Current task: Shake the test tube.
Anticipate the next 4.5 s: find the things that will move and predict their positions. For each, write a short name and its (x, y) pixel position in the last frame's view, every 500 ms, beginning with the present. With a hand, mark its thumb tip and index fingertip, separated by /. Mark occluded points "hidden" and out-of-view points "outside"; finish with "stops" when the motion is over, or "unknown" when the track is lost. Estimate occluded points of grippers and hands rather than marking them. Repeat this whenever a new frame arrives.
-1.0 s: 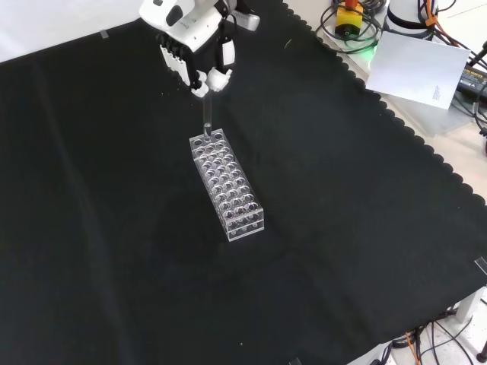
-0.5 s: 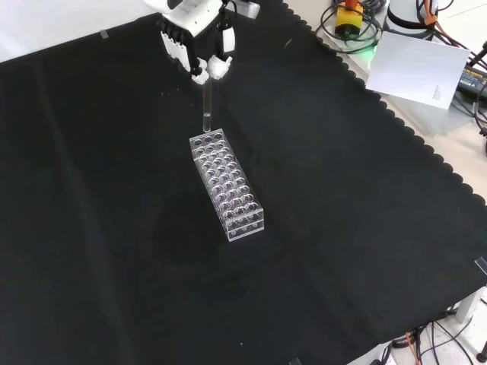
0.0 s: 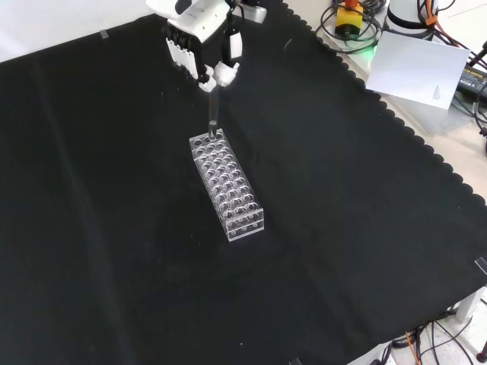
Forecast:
clear glass test tube: (214, 111) (226, 133) (218, 119) (207, 91) (202, 80) (205, 100) (209, 120) (209, 118) (197, 95) (189, 79)
white five-fingered robot hand: (221, 80)/(209, 87) (234, 101)/(221, 109) (224, 90)/(213, 98) (214, 64)/(202, 71) (209, 54)/(197, 59) (212, 72)/(200, 78) (216, 90)/(205, 98) (216, 88)/(204, 96) (204, 67)/(192, 73) (197, 52)/(185, 57)

